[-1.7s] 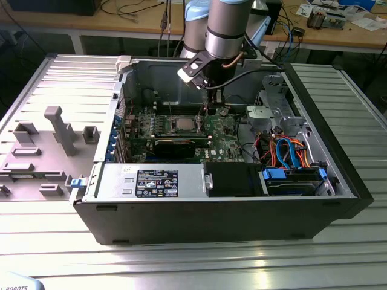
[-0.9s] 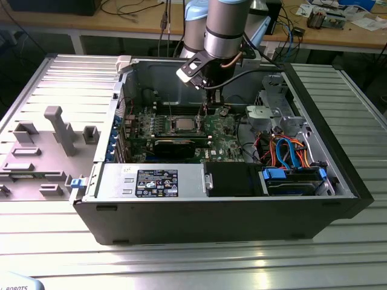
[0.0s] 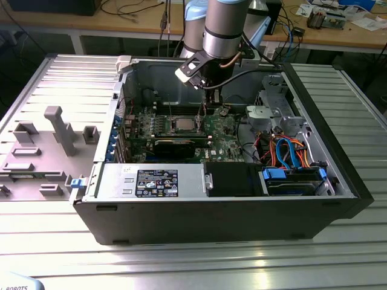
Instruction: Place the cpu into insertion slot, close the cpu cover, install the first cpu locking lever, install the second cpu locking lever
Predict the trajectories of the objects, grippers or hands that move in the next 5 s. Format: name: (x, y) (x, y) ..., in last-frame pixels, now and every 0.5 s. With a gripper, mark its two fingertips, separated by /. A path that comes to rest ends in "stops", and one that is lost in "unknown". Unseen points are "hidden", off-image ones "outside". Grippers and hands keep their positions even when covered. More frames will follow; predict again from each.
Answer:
metal CPU socket cover: (201, 115) (201, 115) (199, 116) (194, 119) (189, 122) (185, 124) stops
gripper: (209, 113)/(209, 113) (209, 113)/(209, 113) (207, 113)/(207, 113) (206, 113)/(206, 113) (205, 113)/(205, 113) (204, 113)/(204, 113) (202, 113)/(202, 113) (198, 114)/(198, 114) (193, 116)/(193, 115) (187, 117)/(187, 117) (183, 119)/(183, 119)

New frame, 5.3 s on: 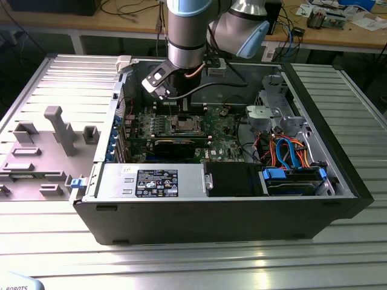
gripper: (180, 120)/(180, 120) (177, 122)/(177, 122) (177, 124)/(177, 124) (177, 123)/(177, 123) (179, 123)/(179, 122) (185, 123)/(185, 122) (187, 123)/(187, 122) (187, 123)/(187, 122) (187, 123)/(187, 122) (187, 120)/(187, 120) (188, 116)/(188, 116)

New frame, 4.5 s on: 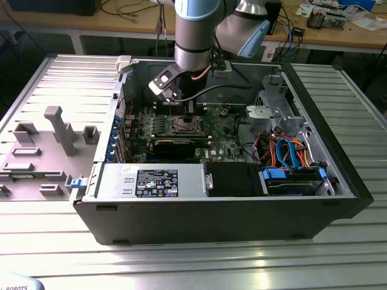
gripper: (187, 120)/(187, 120) (188, 116)/(188, 116) (188, 112)/(188, 112) (188, 107)/(188, 106) stops

